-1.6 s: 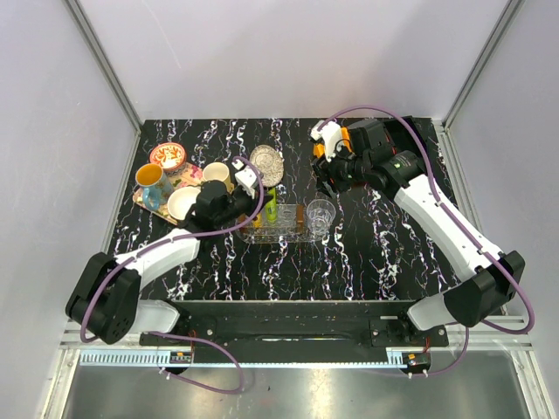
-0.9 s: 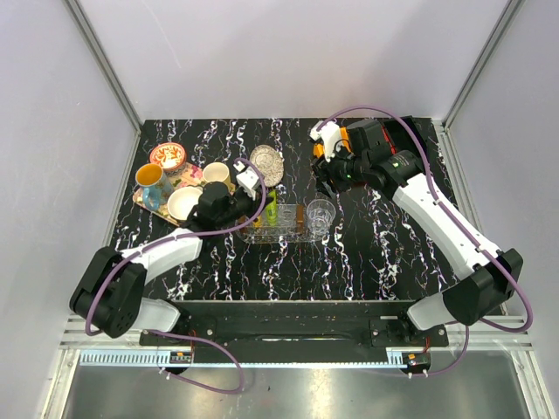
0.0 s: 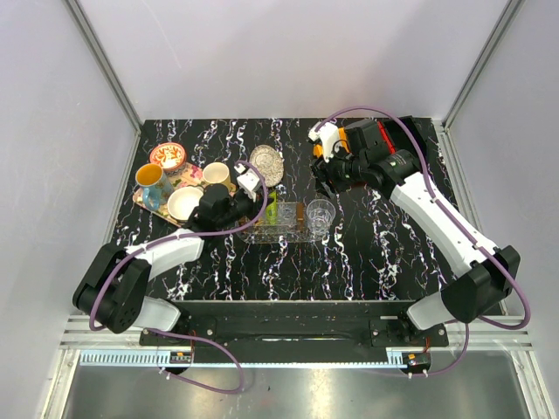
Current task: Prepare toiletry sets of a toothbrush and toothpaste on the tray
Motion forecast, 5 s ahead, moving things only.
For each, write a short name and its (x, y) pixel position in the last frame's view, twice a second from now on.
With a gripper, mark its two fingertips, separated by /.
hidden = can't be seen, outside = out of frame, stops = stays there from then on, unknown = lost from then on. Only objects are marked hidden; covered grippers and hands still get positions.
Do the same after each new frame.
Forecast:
robot's left gripper: (273, 197)/(273, 198) (269, 195)/(277, 203) (266, 192)/(278, 204) (263, 183)/(276, 197) (257, 172)/(274, 190) (252, 171)/(270, 189) (249, 170)/(267, 188) stops
robot's right gripper: (316, 189)/(326, 178) (316, 190)/(326, 179) (316, 190)/(326, 179) (316, 190)/(326, 179) (331, 177)/(343, 167) (371, 154)/(384, 150) (373, 153)/(384, 150) (371, 158)/(381, 155) (371, 163)/(380, 160) (376, 164)/(377, 163) (377, 163)/(377, 163)

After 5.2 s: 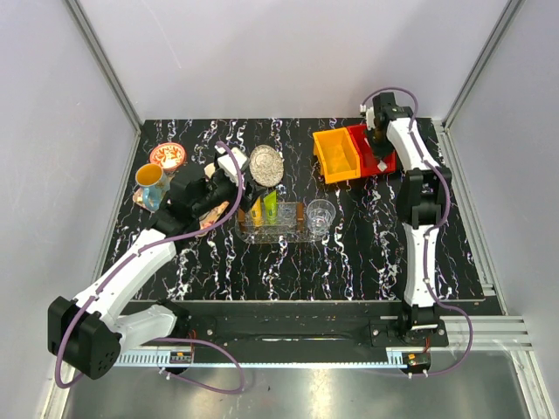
white toothbrush: (376, 155) (381, 142) (347, 168) (324, 188) (317, 194) (316, 198) (315, 203) (304, 194) (281, 163) (272, 135) (277, 131)
robot's left gripper: (247, 170)/(265, 188) (250, 161)/(270, 183) (280, 160)/(293, 189) (292, 165)/(297, 193) (292, 166)/(295, 187) (292, 183)/(292, 187) (292, 189)/(292, 193) (284, 189)/(285, 193) (270, 177)/(272, 180) (282, 160)/(283, 163) (290, 161)/(291, 164)
robot's right gripper: (379, 161)/(379, 161) (384, 146)/(384, 146) (347, 176)/(347, 176) (322, 192)/(322, 192) (315, 199)/(315, 199) (314, 202)/(314, 202) (311, 196)/(315, 192) (318, 170)/(325, 163) (322, 146)/(330, 137) (305, 155)/(312, 144) (289, 151)/(295, 140)

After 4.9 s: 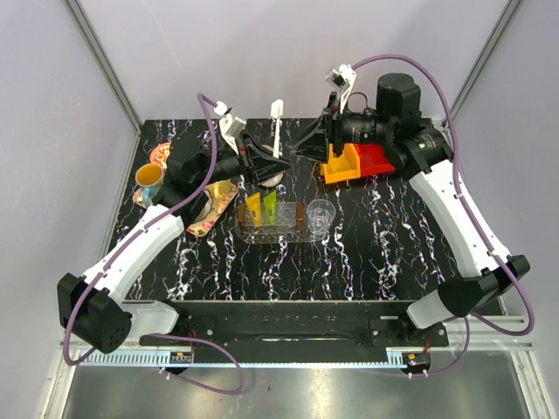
white toothbrush: (277, 131) (277, 132) (278, 132) (278, 133) (285, 140) (292, 147) (291, 153) stops
robot's left gripper: (290, 161)/(291, 164) (291, 161)/(292, 164) (292, 163)/(293, 166) (292, 163)/(293, 166) (286, 161)/(295, 179) (269, 151)/(281, 173) (269, 130)/(284, 149) (281, 133)/(294, 145) (288, 132)/(295, 139) (291, 135)/(293, 138) (291, 138)/(293, 141)
robot's right gripper: (290, 151)/(296, 139) (277, 157)/(282, 147) (276, 154)/(278, 149) (274, 153)/(274, 152) (276, 150)/(276, 150) (292, 154)/(292, 154) (291, 164)/(291, 164) stops

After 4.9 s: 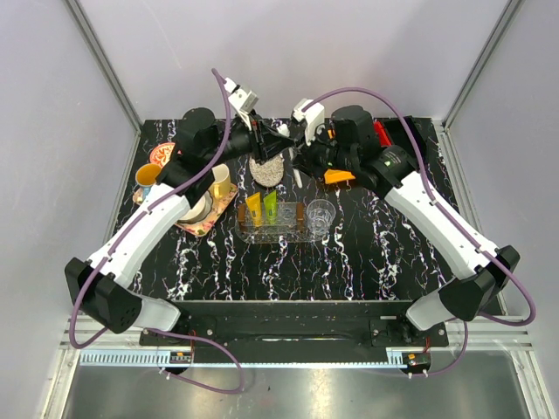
white toothbrush: (291, 153) (289, 165) (286, 177) (288, 186) (289, 190) (287, 192) (287, 194) (287, 196) stops
robot's left gripper: (291, 137)/(293, 140) (290, 146)/(292, 149) (286, 163)/(289, 166) (293, 177)/(296, 180) (290, 179)/(292, 182) (289, 180)/(292, 183) (289, 182)/(292, 185) (290, 185)/(292, 187) (290, 187)/(293, 190) stops
robot's right gripper: (292, 163)/(293, 162) (290, 170)/(298, 161) (321, 163)/(330, 154) (341, 161)/(350, 153) (343, 163)/(352, 155) (343, 166)/(352, 159) stops

